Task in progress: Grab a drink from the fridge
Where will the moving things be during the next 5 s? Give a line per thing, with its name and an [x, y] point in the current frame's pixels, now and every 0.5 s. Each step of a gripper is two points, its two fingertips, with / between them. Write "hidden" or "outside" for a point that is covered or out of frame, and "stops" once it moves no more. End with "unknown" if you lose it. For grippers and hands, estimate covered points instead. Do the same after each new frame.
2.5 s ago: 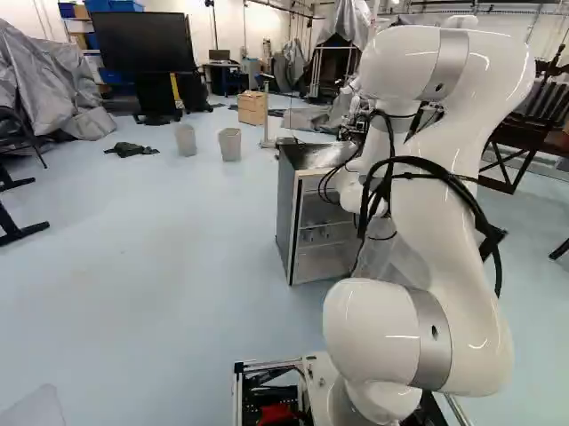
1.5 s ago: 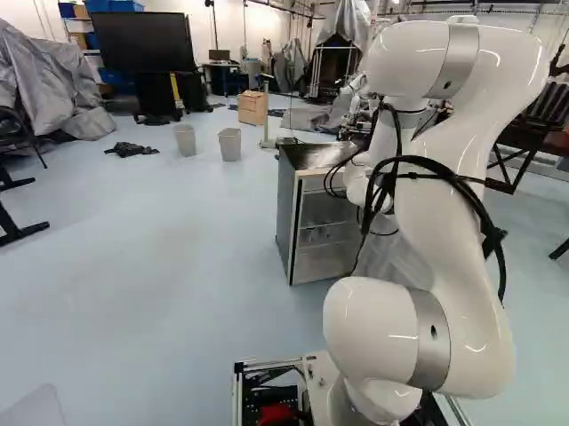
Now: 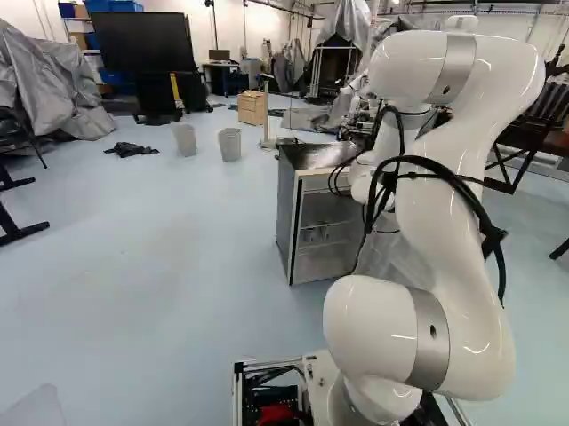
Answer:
robot's right gripper: [396, 204]/[426, 222] [398, 203]/[427, 222] [398, 203]/[428, 222] [405, 207]/[424, 219] [409, 209]/[420, 216] [412, 206]/[424, 213] [414, 204]/[426, 210] [411, 200]/[424, 206] [401, 194]/[415, 199] [387, 192]/[401, 196] [368, 190]/[383, 192]

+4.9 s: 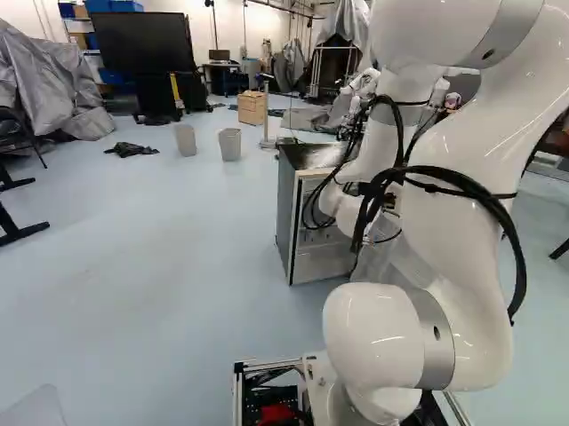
red soda can: [380, 204] hidden hidden [329, 183] [323, 180] [324, 174] [325, 164] [326, 160] stops
robot's right gripper: [372, 191]/[387, 193] [354, 183]/[369, 184] [338, 176]/[352, 174] [323, 173]/[337, 170] [314, 174]/[327, 169] [315, 168]/[328, 164] [318, 156]/[331, 151] [318, 151]/[331, 147] [318, 148]/[330, 143] stops

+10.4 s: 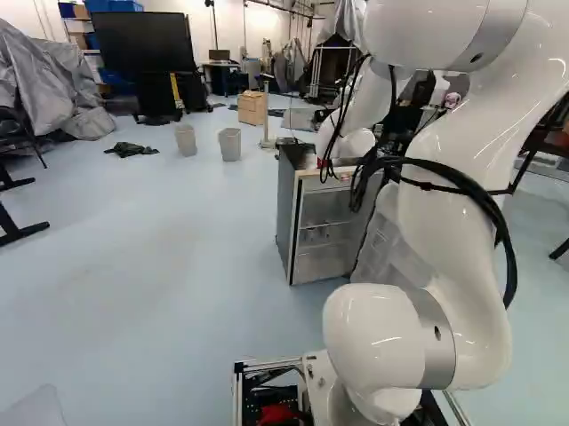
robot's right gripper: [317, 150]/[328, 149] [313, 151]/[333, 149] [311, 154]/[342, 152] [326, 155]/[358, 156] [345, 153]/[379, 158] [362, 148]/[398, 156] [380, 153]/[416, 165] [397, 153]/[434, 169] [414, 151]/[451, 171] [427, 157]/[464, 179] [443, 159]/[480, 183]

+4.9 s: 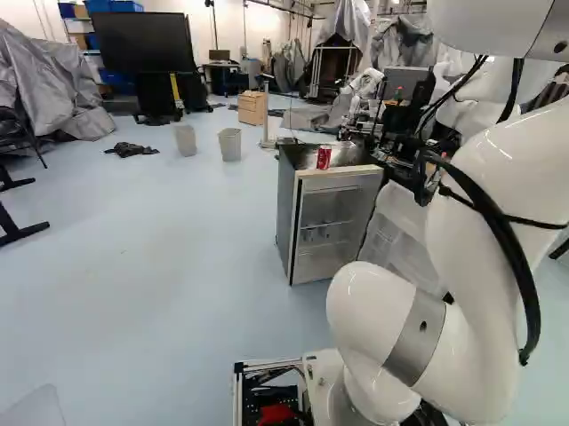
mini fridge door with white shelves: [415, 248] [415, 248] [415, 248] [415, 248] [415, 248] [415, 248] [414, 249] [408, 252] [388, 253] [368, 255] [352, 256]
green soda can: hidden [438, 241] [438, 241] [438, 241] [438, 241] [438, 241] [437, 241] [429, 241] [402, 234] [375, 227] [354, 221]
robot's right gripper: [441, 158]/[478, 182] [452, 167]/[489, 192] [453, 175]/[487, 199] [451, 176]/[483, 199] [446, 181]/[478, 205] [440, 187]/[471, 211] [435, 193]/[467, 218] [428, 198]/[461, 224] [419, 202]/[452, 229] [410, 205]/[443, 233] [399, 208]/[432, 236]

